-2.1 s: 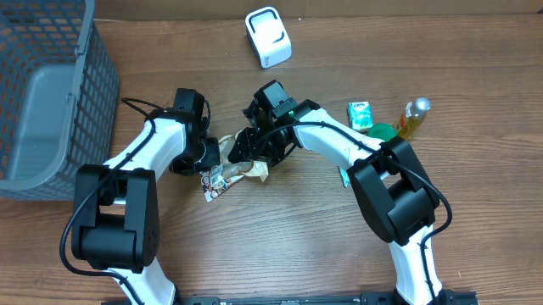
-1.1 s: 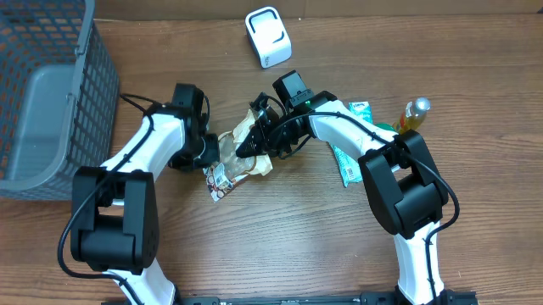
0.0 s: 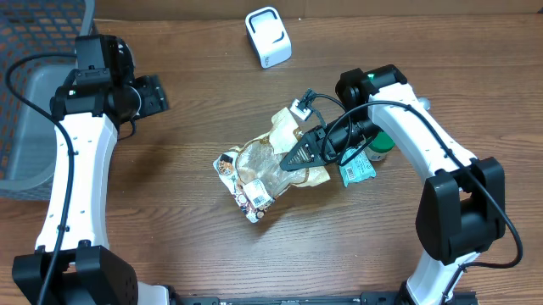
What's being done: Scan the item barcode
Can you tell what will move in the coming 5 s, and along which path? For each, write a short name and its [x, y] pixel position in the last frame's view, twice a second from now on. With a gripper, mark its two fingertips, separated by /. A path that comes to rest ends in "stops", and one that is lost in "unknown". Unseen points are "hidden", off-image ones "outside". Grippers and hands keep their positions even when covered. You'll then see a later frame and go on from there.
beige snack pouch with clear window: [269, 165] [270, 116] [271, 67] [271, 27] hidden hidden hidden hidden hidden hidden [278, 101]
robot's right gripper: [284, 165]/[285, 165] [277, 158]/[277, 157] [280, 111]/[283, 109] [291, 33]/[294, 30] [267, 18]/[270, 15] [261, 13]/[263, 10] [263, 29]/[265, 27] [259, 40]/[261, 38] [259, 42]/[261, 40] [271, 41]/[273, 39] [288, 113]/[290, 113]

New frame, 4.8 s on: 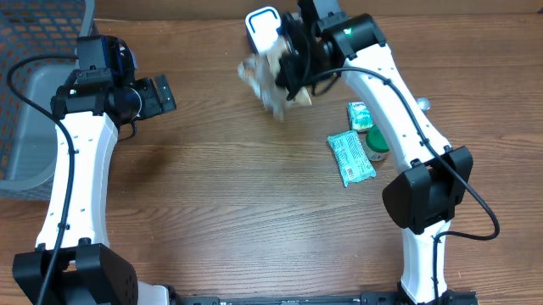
beige snack pouch with clear window: [272, 80] [286, 133] [277, 143] stops
robot's left gripper: [129, 110]/[170, 96] [129, 110]/[170, 96] [129, 110]/[170, 96] [129, 110]/[170, 96] [129, 110]/[170, 96] [129, 111]/[170, 96] [136, 121]/[176, 108] [155, 223]/[193, 210] [156, 210]/[192, 196] [161, 192]/[196, 185] [156, 190]/[194, 185]
robot's right gripper: [284, 89]/[286, 88] [289, 129]/[301, 127] [301, 116]/[338, 111] [303, 112]/[342, 109] stops

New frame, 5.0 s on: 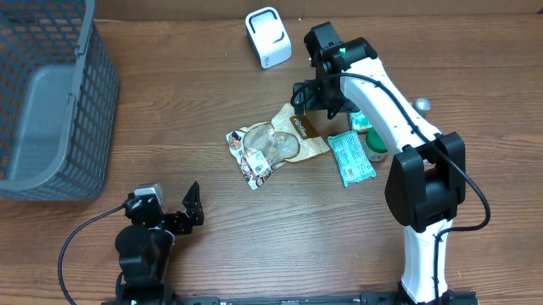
robot's left gripper: [156, 190]/[194, 185] [145, 178]/[188, 178] stops
robot's right gripper: [303, 111]/[341, 108] [303, 111]/[341, 108] [303, 111]/[341, 108] [303, 111]/[341, 108] [303, 111]/[341, 108] [303, 111]/[341, 108] [301, 111]/[340, 108] [307, 82]/[351, 79] [350, 84]/[405, 81] [404, 147]/[466, 142] [452, 217]/[516, 211]

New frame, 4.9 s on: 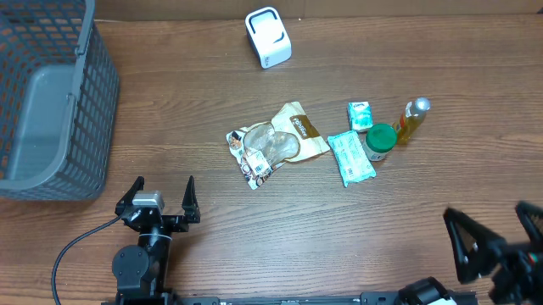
robot's right gripper: [447, 207]/[511, 199] [441, 237]/[501, 238] [433, 240]/[488, 242] [435, 225]/[497, 219] [410, 201]/[464, 194] [383, 170]/[431, 157] [375, 172]/[420, 161] [370, 177]/[414, 167] stops

